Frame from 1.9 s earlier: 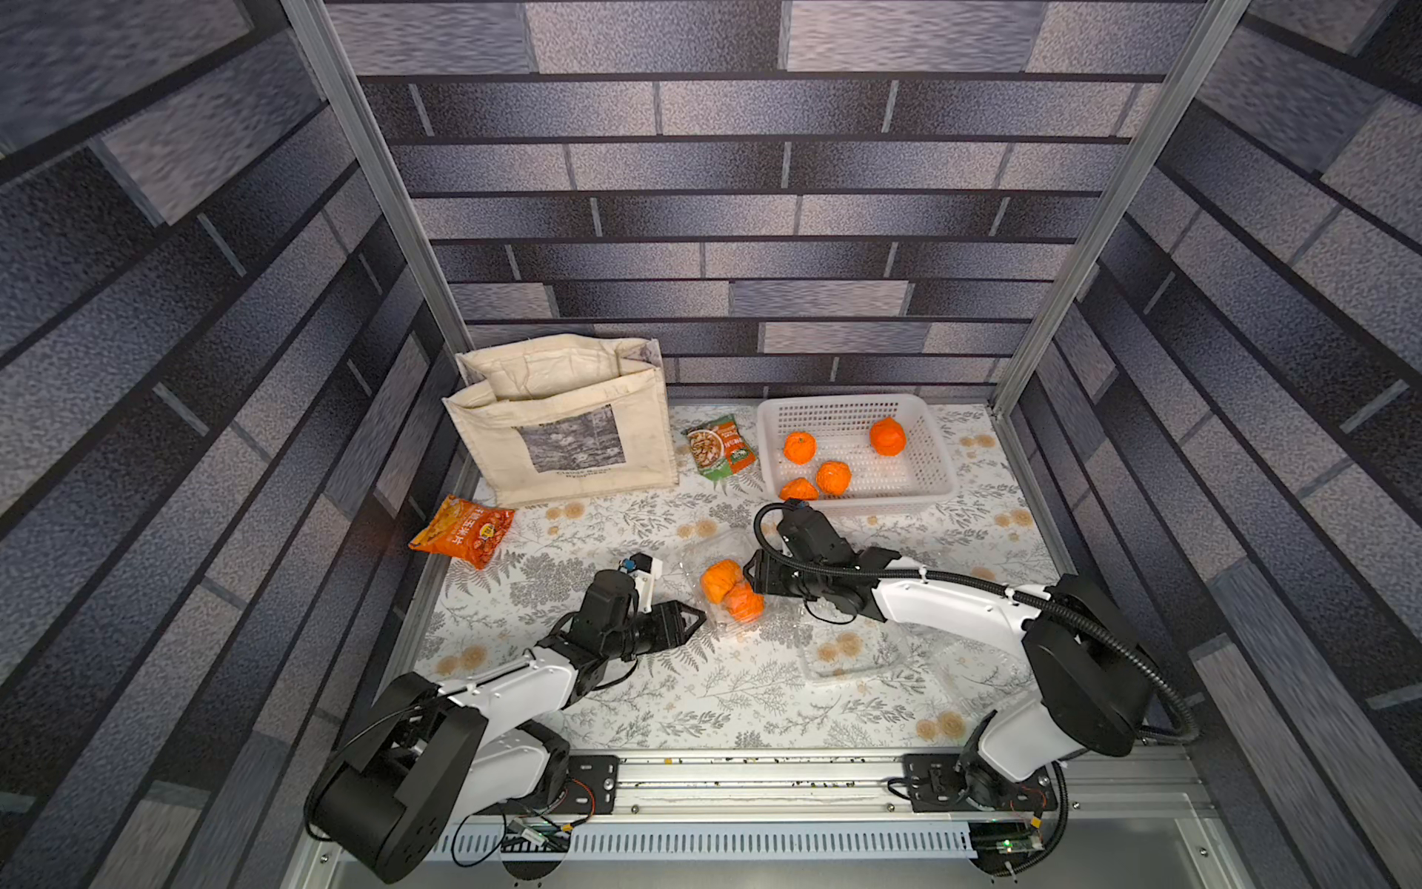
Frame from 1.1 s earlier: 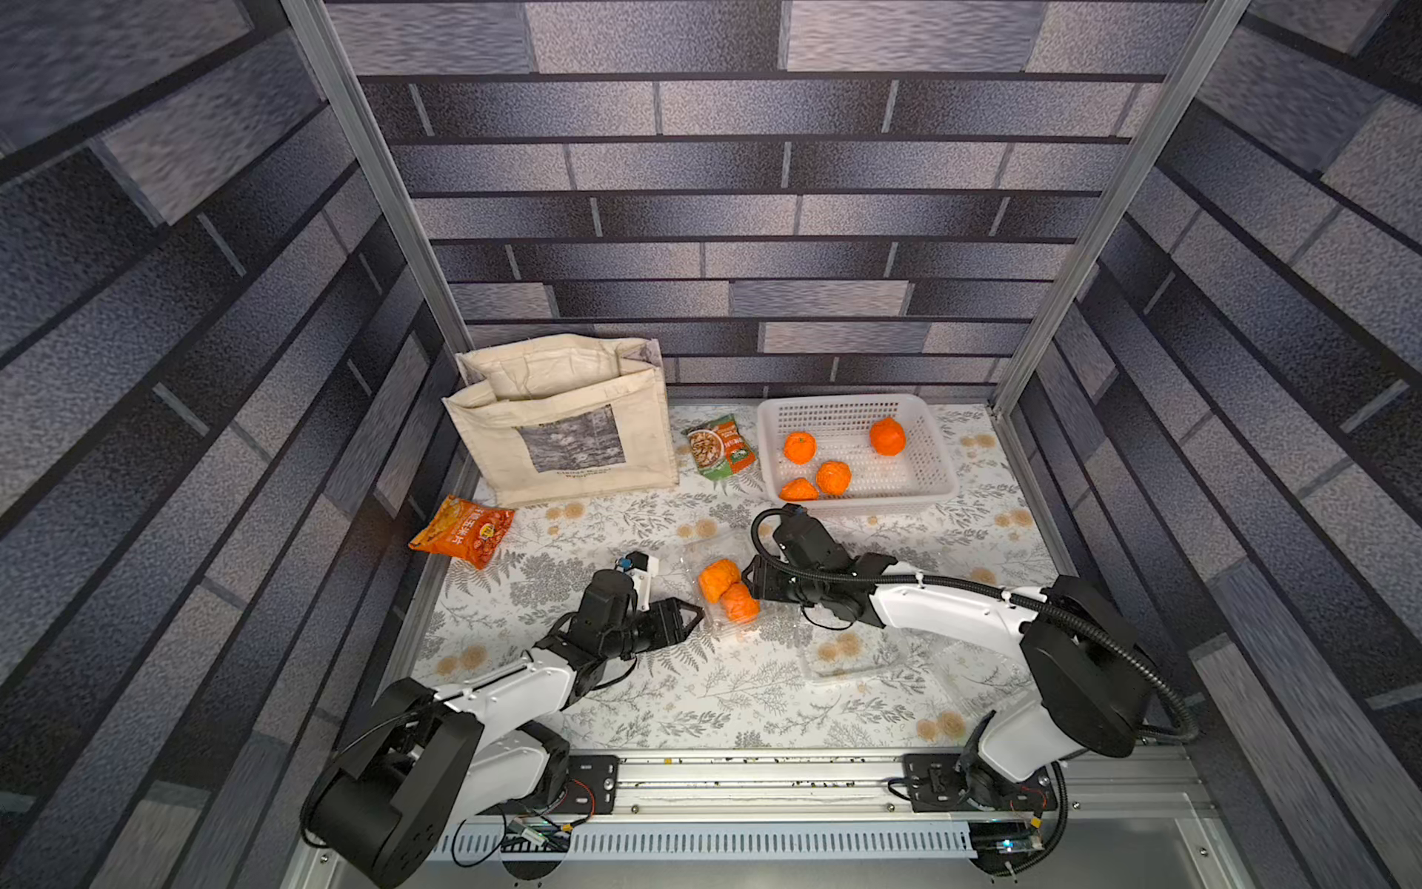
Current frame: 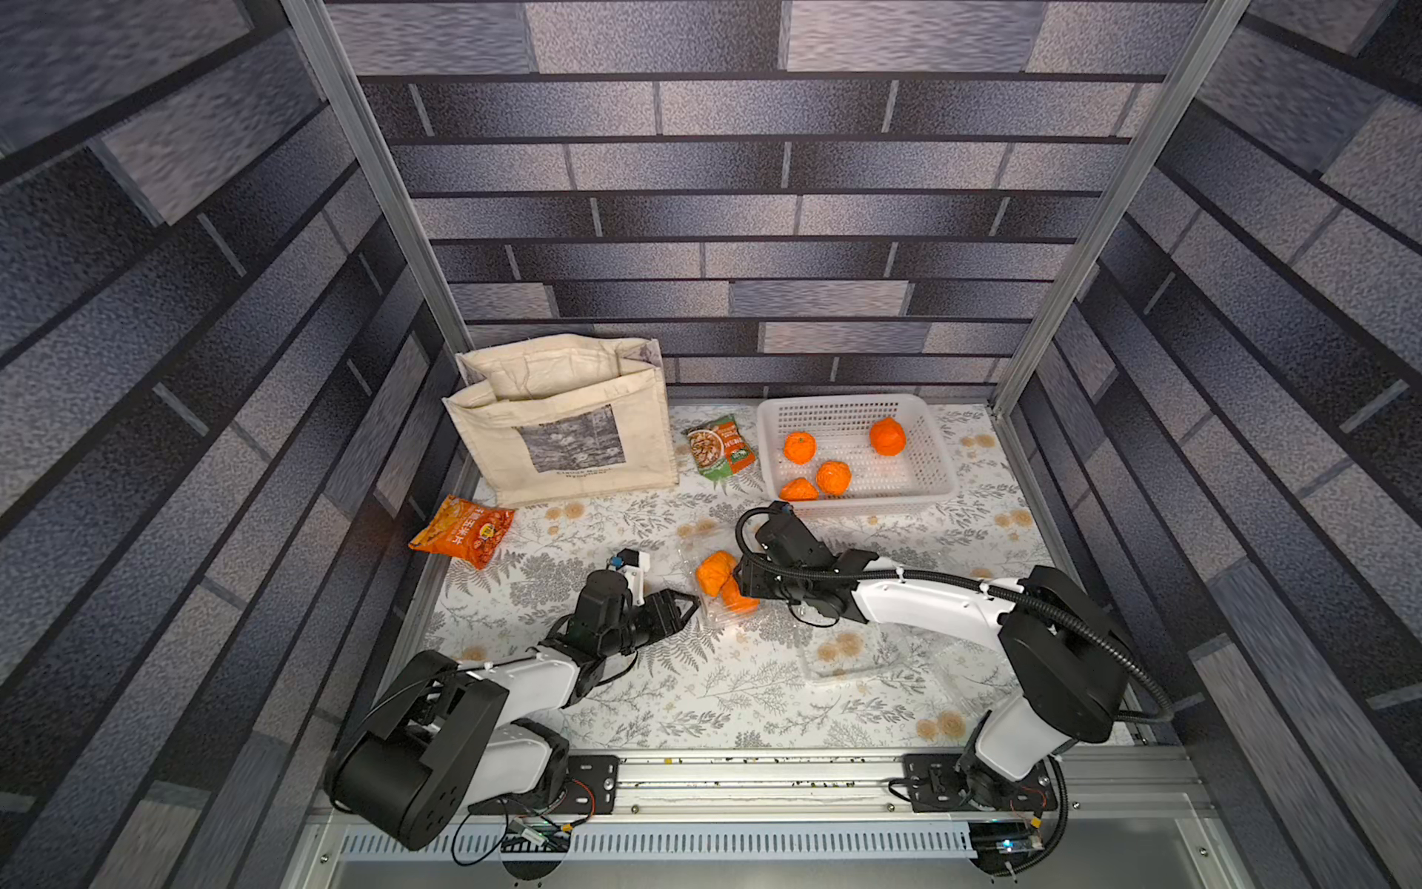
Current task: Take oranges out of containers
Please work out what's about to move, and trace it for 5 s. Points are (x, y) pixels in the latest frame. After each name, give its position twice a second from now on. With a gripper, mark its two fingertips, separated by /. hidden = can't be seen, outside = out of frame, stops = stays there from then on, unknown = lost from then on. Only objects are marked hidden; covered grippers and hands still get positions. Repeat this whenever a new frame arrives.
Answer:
robot's left gripper: (681, 611)/(700, 602) (680, 605)/(698, 596) (678, 601)/(696, 592) (681, 593)/(698, 585) (685, 589)/(700, 580) (691, 590)/(706, 581) (691, 597)/(710, 589) (689, 600)/(702, 596) (694, 598)/(694, 598) (698, 581)/(698, 581) (698, 581)/(699, 581)

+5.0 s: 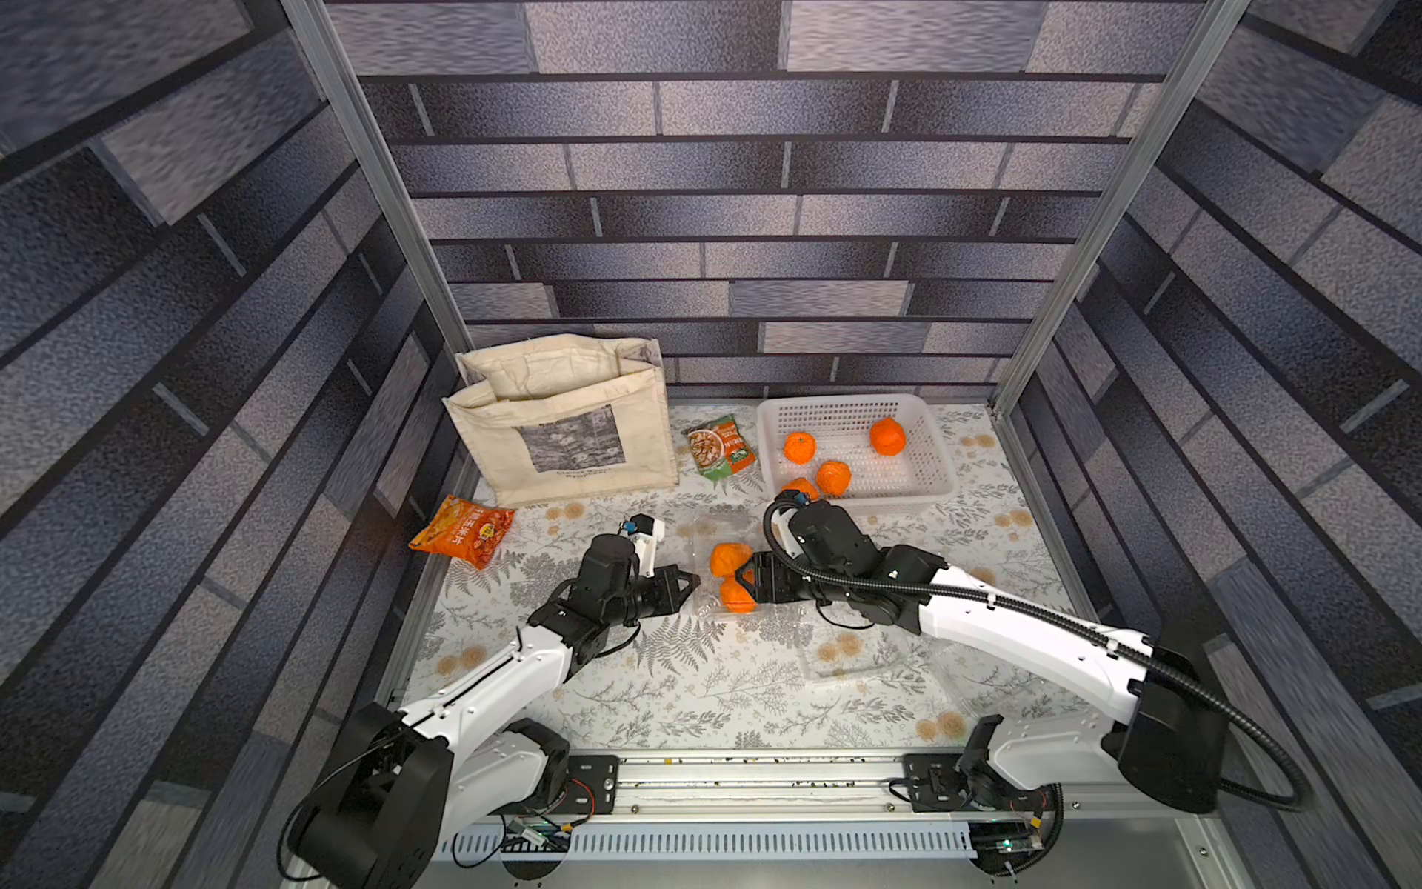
orange: (729, 560) (735, 569) (735, 568) (733, 566) (719, 563) (705, 567) (696, 568) (695, 564) (694, 558) stops
orange: (738, 593) (747, 602) (747, 601) (744, 599) (728, 594) (702, 597) (681, 596) (683, 594) stops
robot's left gripper: (698, 581)/(699, 581) (716, 587)/(717, 587) (716, 587)/(716, 587) (712, 580)/(712, 579) (694, 576)/(695, 576) (658, 577)/(698, 567) (633, 569)/(674, 560) (617, 592)/(659, 582) stops
robot's right gripper: (736, 576)/(768, 573) (706, 598)/(736, 594) (718, 590)/(719, 590) (732, 580)/(732, 580) (781, 565)/(781, 565) (803, 572)/(837, 570) (749, 557)/(782, 551) (691, 565)/(723, 554) (684, 571)/(716, 558) (693, 565)/(706, 559) (682, 542)/(711, 531)

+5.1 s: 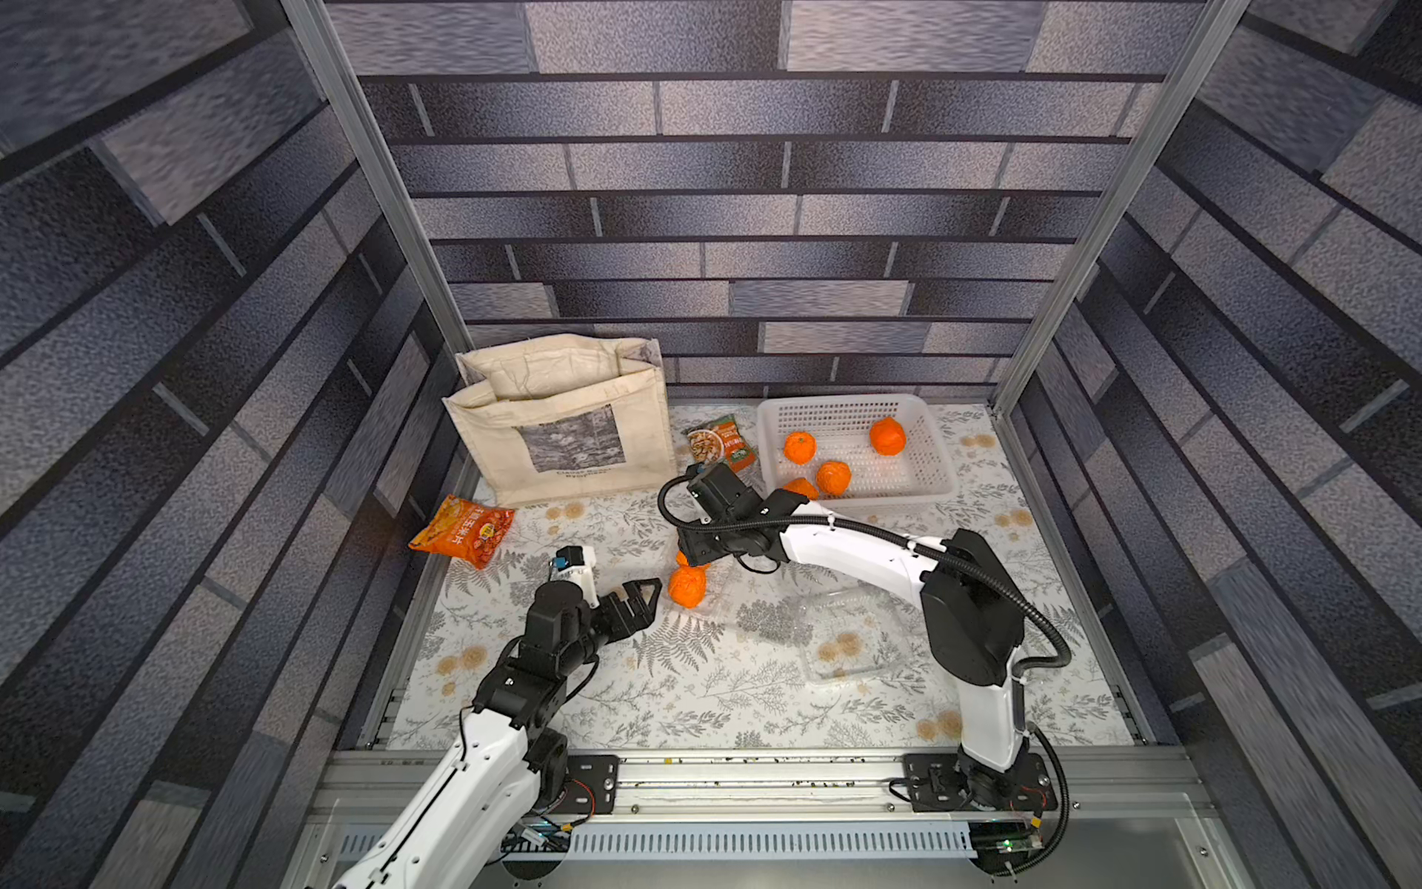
orange: (693, 553) (691, 550) (691, 533) (690, 535) (688, 534) (687, 530) (687, 527) (684, 531) (689, 529) (729, 460) (803, 452)
orange: (689, 585) (689, 583) (702, 573) (698, 568) stops
robot's right gripper: (680, 546)/(712, 533) (681, 551)/(714, 539) (684, 544)/(704, 536) (690, 535)/(703, 530) (671, 532)/(704, 519) (674, 531)/(709, 518) (662, 521)/(699, 508) (668, 526)/(694, 516) (680, 522)/(703, 512) (721, 450)/(747, 447) (819, 419)/(846, 422)

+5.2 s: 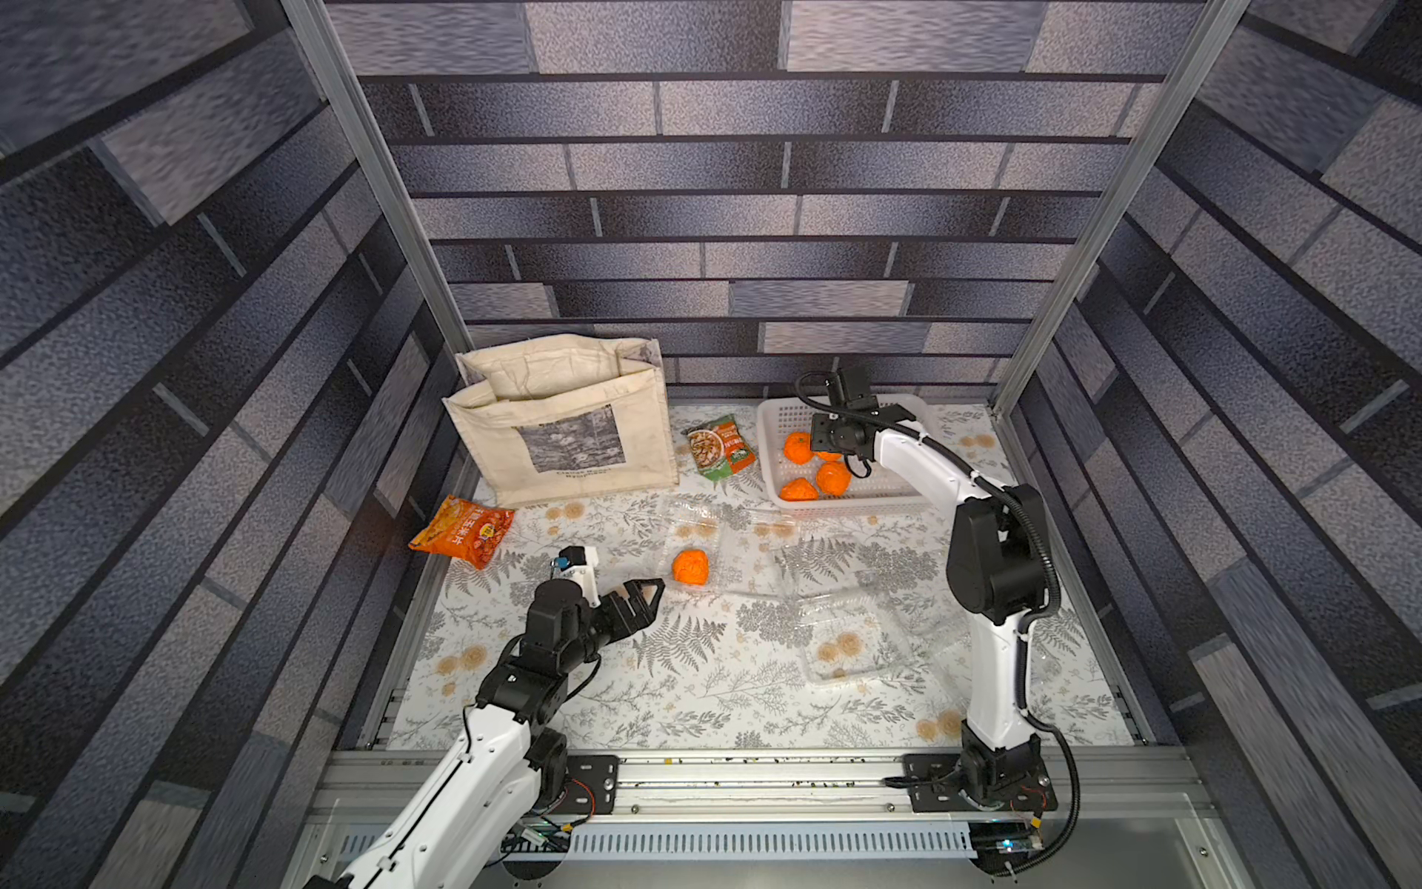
orange: (833, 449) (837, 451) hidden hidden hidden (838, 451) (838, 451) (838, 451) (838, 451) (812, 461) (795, 467)
orange: (691, 567) (691, 567) (691, 567) (695, 570) (700, 574) (704, 578) (711, 576) (713, 511) (791, 444) (842, 442) (855, 457)
robot's left gripper: (624, 601)/(662, 584) (626, 597)/(665, 581) (621, 588)/(661, 572) (616, 589)/(655, 571) (614, 591)/(653, 573) (612, 593)/(651, 574) (610, 590)/(648, 571) (610, 590)/(648, 572) (608, 593)/(647, 572) (579, 558)/(625, 540) (533, 557)/(587, 543)
robot's right gripper: (818, 433)/(844, 435) (824, 438)/(864, 439) (811, 443)/(855, 442) (713, 565)/(751, 548) (670, 562)/(708, 540) (673, 578)/(706, 556) (693, 572)/(707, 563) (702, 498)/(721, 490) (789, 398)/(810, 396) (810, 408)/(860, 406) (863, 480)/(919, 481)

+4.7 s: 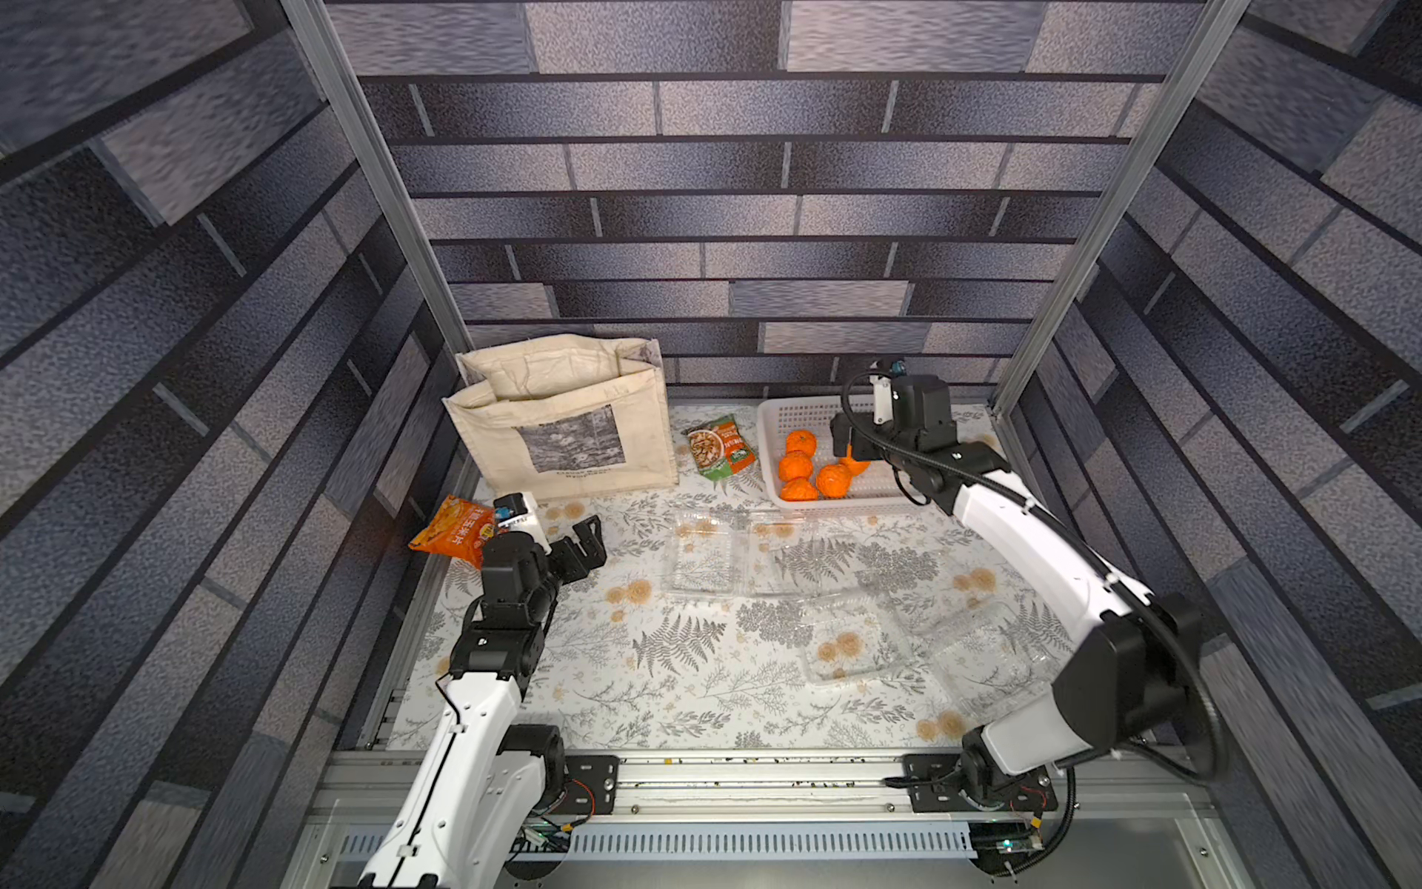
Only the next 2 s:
robot's left gripper: (547, 538)/(598, 520) (529, 557)/(583, 545) (532, 513)/(583, 504) stops
robot's right gripper: (836, 423)/(890, 420) (891, 506)/(950, 512) (930, 526)/(986, 538) (911, 522)/(965, 529) (910, 519)/(964, 526)

